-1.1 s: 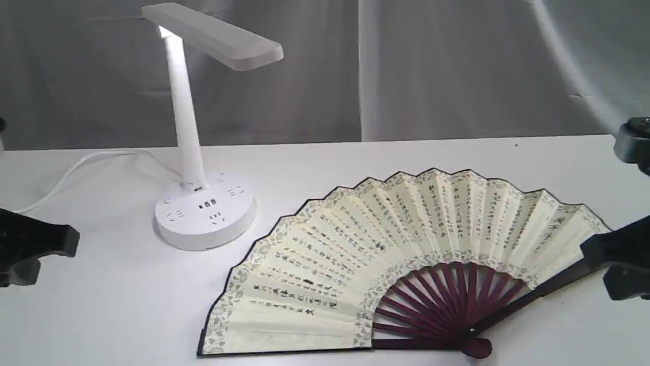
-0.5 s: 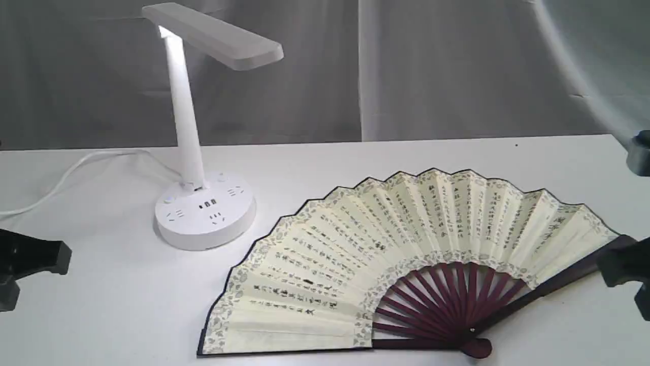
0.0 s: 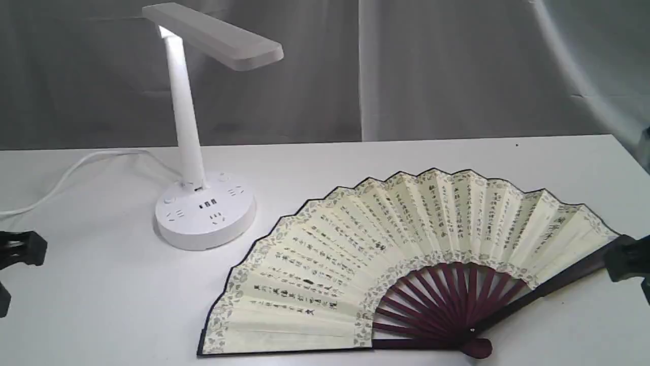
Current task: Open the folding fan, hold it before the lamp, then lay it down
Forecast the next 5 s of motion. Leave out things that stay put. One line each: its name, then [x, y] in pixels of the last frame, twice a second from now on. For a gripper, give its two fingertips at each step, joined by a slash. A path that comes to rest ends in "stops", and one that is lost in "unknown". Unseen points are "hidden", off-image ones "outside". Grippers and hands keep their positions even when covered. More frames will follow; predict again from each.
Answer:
robot's left gripper: [3, 306]/[3, 305] outside outside outside outside outside outside outside outside outside outside

